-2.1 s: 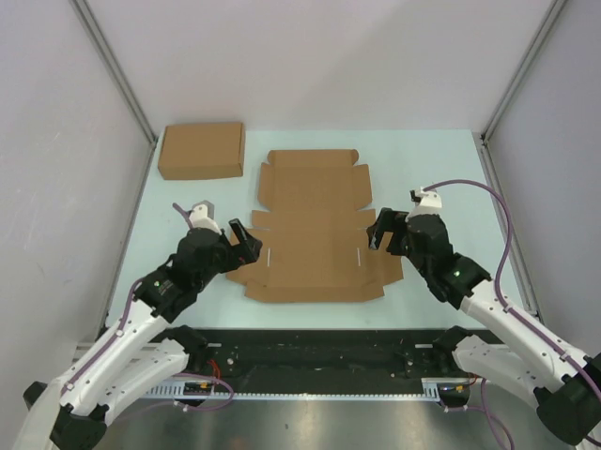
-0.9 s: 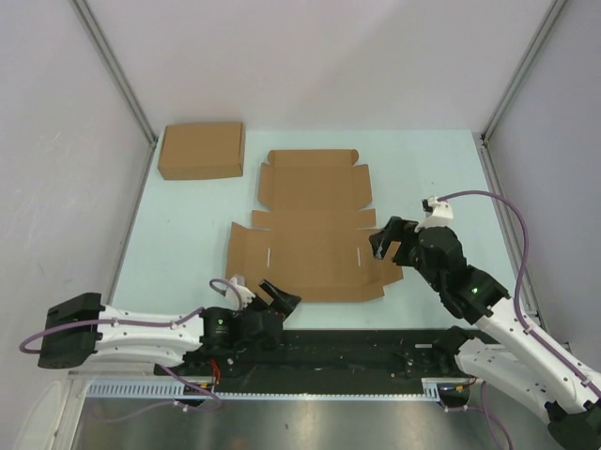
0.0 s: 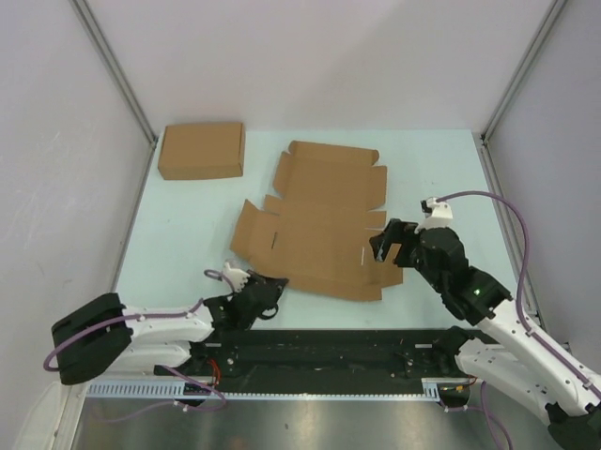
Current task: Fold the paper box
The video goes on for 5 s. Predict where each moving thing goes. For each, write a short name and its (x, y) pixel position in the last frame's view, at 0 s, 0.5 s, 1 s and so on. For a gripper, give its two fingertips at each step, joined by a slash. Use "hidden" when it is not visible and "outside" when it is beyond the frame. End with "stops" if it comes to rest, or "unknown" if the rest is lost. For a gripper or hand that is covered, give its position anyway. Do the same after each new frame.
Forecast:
brown cardboard box blank: (319, 226) (372, 202) (406, 235) (395, 236) (395, 236) (395, 236) (372, 194) (367, 198) (367, 245) (359, 242) (359, 242)
robot's left gripper: (285, 279)/(285, 279) (307, 224)/(307, 224) (322, 218)/(322, 218) (278, 202)/(303, 195) (295, 269)/(319, 256) (327, 259)/(334, 255) (310, 197)/(310, 197) (300, 206)/(300, 206) (285, 218)/(293, 221) (248, 184)/(278, 186) (264, 261)/(286, 242)
robot's right gripper: (372, 239)/(402, 241) (380, 219)/(411, 221) (378, 225)/(410, 226) (380, 228)/(414, 227) (374, 226)/(408, 226) (378, 227)/(412, 227) (380, 226)/(414, 226) (383, 228)/(416, 228) (379, 229)/(412, 230) (377, 229)/(411, 231) (368, 230)/(401, 230)

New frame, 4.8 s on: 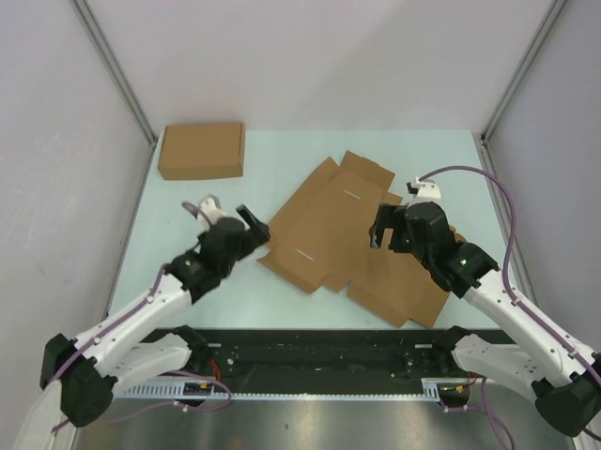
brown cardboard box blank: (359, 242) (359, 242) (359, 242) (367, 237) (351, 253) (320, 280) (316, 266) (323, 261) (327, 268) (323, 275) (317, 277)
robot's left gripper: (240, 242)/(265, 225) (272, 278)/(289, 255) (280, 277)/(290, 261) (282, 240)/(282, 240) (293, 194)/(293, 194) (269, 219)/(269, 219) (273, 199)/(273, 199) (277, 192)/(277, 192) (285, 201)/(285, 201) (285, 206)/(285, 206) (283, 207)/(283, 207)
robot's right gripper: (371, 230)/(405, 231) (367, 231)/(400, 231) (370, 231)/(403, 231) (378, 226)/(411, 228) (379, 233)/(412, 233) (374, 232)/(407, 231) (348, 194)/(380, 194) (343, 159)/(374, 154) (339, 166)/(364, 156) (328, 184)/(349, 172) (337, 195)/(349, 189)

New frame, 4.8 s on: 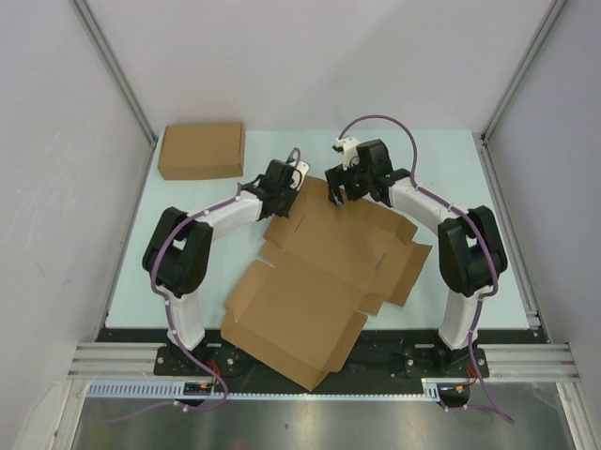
brown cardboard box blank: (321, 278) (313, 275) (304, 272) (296, 269) (292, 274) (291, 276) (291, 277) (289, 278) (285, 278) (290, 275) (296, 272)
robot's left gripper: (283, 207)/(283, 207) (283, 206)/(283, 206) (267, 194)/(282, 199) (280, 173)/(282, 173) (294, 177)/(294, 177) (290, 166)/(290, 166) (311, 195)/(311, 195) (313, 196)/(313, 196) (312, 197)/(312, 197) (272, 172)/(280, 169) (246, 211)/(250, 210)
robot's right gripper: (331, 198)/(351, 187) (340, 195)/(341, 194) (334, 200)/(334, 200) (337, 194)/(337, 194) (331, 199)/(331, 199) (329, 200)/(329, 200) (329, 201)/(329, 201) (328, 203)/(328, 203) (326, 206)/(326, 206) (329, 205)/(329, 205) (336, 200)/(336, 200)

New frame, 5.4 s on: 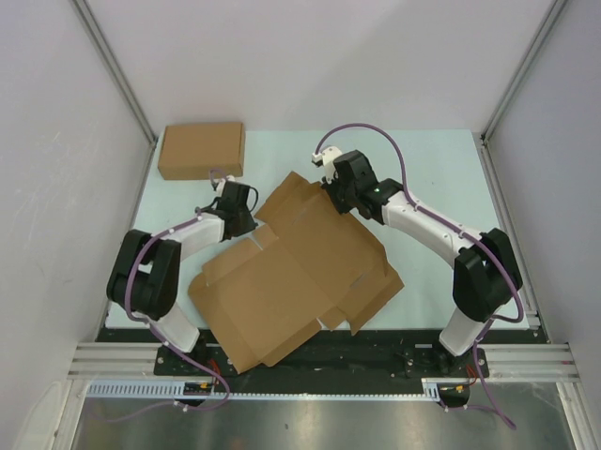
brown cardboard box blank: (295, 272) (300, 277) (307, 281) (303, 280) (302, 281) (302, 274) (302, 285) (316, 274) (324, 253) (325, 255) (327, 264)
robot's left gripper: (245, 227)/(249, 226) (262, 229)/(262, 229) (279, 238)/(279, 238) (280, 236)/(281, 236) (281, 250)/(283, 249) (252, 218)/(258, 216) (235, 210)/(240, 207) (247, 185)/(252, 181) (255, 187)/(267, 178) (256, 183)/(270, 170) (275, 173)/(282, 170)

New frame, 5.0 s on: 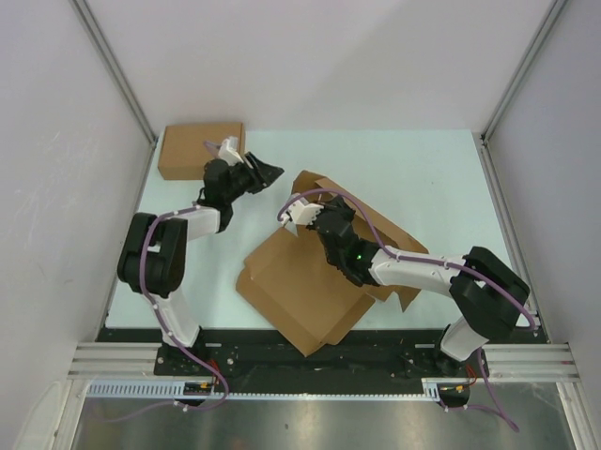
brown cardboard box blank: (327, 264) (327, 266) (327, 268) (326, 268) (326, 269) (327, 268) (336, 261) (337, 262) (337, 262) (337, 258) (331, 243)
robot's left gripper: (275, 173)/(282, 170) (293, 193)/(299, 191) (297, 203)/(305, 202) (292, 206)/(305, 206) (291, 206)/(305, 208) (295, 211)/(305, 213) (296, 213)/(305, 214) (290, 212)/(300, 212) (279, 206)/(290, 206) stops
robot's right gripper: (338, 197)/(338, 197) (335, 199)/(335, 199) (332, 202)/(332, 202) (331, 203)/(331, 203) (330, 205)/(330, 205) (322, 221)/(331, 206) (319, 210)/(333, 196) (379, 168)/(400, 163) (381, 186)/(403, 183) (380, 196)/(394, 193) (383, 192)/(383, 192)

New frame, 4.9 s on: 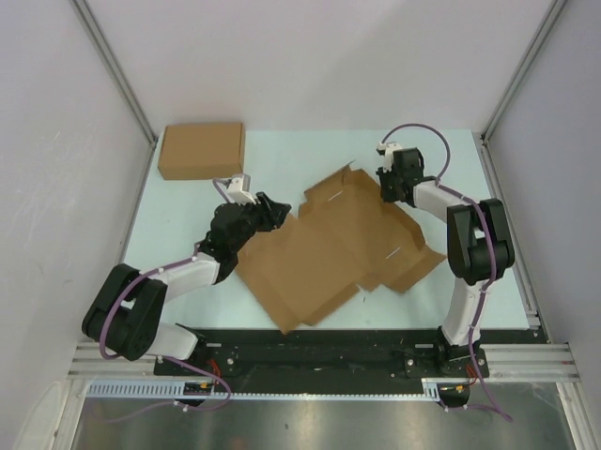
brown cardboard box blank: (335, 247) (321, 235) (331, 230) (352, 244) (354, 248) (354, 256) (355, 260) (351, 262) stops
robot's left gripper: (277, 206)/(288, 205) (261, 194)/(273, 191) (236, 184)/(248, 179) (266, 187)/(277, 185) (287, 186)/(298, 189) (296, 190)/(307, 196) (294, 193)/(306, 198) (281, 191)/(304, 200) (286, 195)/(305, 202) (299, 196)/(313, 203) (312, 202)/(314, 204)
robot's right gripper: (383, 195)/(384, 195) (361, 172)/(361, 172) (358, 173)/(358, 173) (368, 187)/(368, 187) (369, 190)/(369, 190) (365, 196)/(365, 196) (359, 199)/(359, 199) (354, 204)/(354, 204) stops

